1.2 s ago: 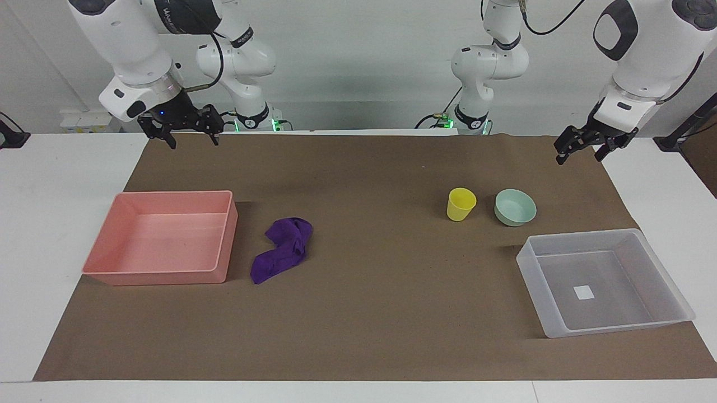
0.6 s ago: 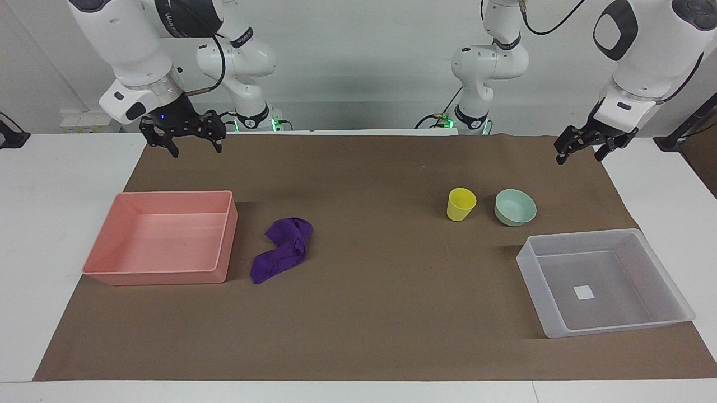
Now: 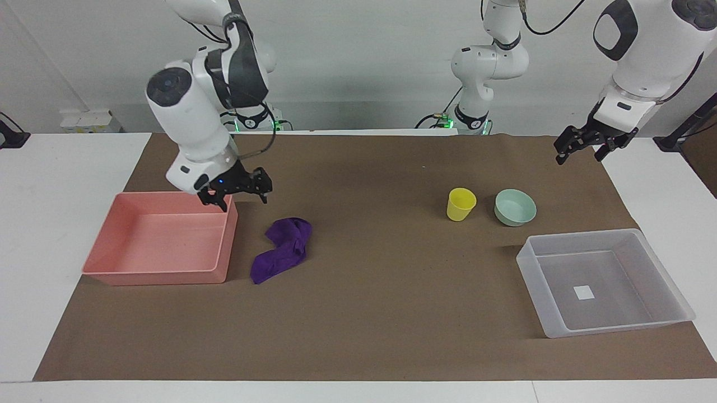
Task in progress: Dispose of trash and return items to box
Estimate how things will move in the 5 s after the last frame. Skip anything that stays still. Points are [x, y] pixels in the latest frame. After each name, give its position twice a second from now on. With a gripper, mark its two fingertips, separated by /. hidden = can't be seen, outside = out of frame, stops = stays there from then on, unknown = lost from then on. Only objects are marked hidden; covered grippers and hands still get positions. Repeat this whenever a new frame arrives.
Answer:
purple cloth: [283, 249] [283, 249] [282, 251] [269, 250] [238, 229] [187, 217] [172, 219] [180, 229] [183, 236] stops
pale green bowl: [515, 207] [515, 207] [515, 207] [515, 207] [514, 207] [518, 204] [554, 211] [574, 249] [578, 282] stops
robot's left gripper: [562, 162]/[597, 158] [550, 161]/[585, 158] [527, 179]/[555, 173] [515, 198]/[541, 192] [513, 205]/[529, 201] [531, 204]/[531, 204] [567, 201]/[568, 200] [605, 259]/[605, 258] [587, 274]/[588, 274] [592, 267]/[609, 257] [510, 200]/[539, 195]
robot's right gripper: [227, 209]/[264, 201] [276, 244]/[307, 237] [286, 244]/[297, 242] [277, 239]/[280, 239] [245, 215]/[248, 214] [186, 205]/[190, 204] [176, 211]/[179, 211] [184, 224]/[187, 224] [180, 229]/[196, 229] [176, 217]/[211, 214] [188, 193]/[225, 190]

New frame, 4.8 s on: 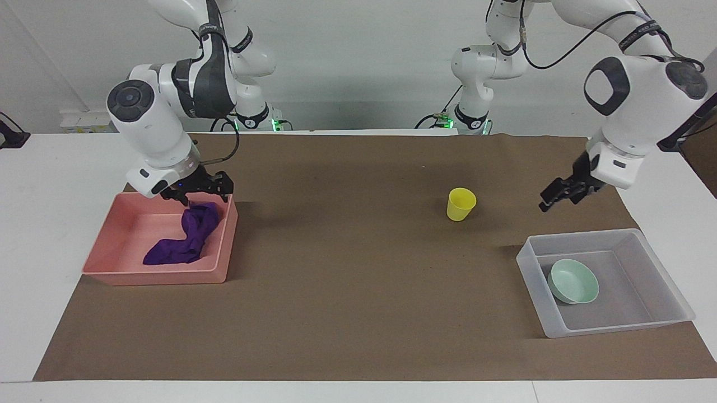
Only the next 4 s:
yellow cup: [460, 204] [460, 204] [460, 204] [463, 205] [525, 214] [590, 265] [580, 281] stops
robot's left gripper: [545, 209]/[573, 201] [469, 197]/[497, 193] [461, 201]/[487, 197] [469, 201]/[474, 201] [531, 204]/[532, 204] [607, 253]/[608, 253] [588, 274]/[589, 273] [584, 268]/[601, 255] [570, 189]/[603, 182]
robot's right gripper: [188, 203]/[225, 199] [178, 168]/[217, 165] [182, 159]/[221, 155] stops

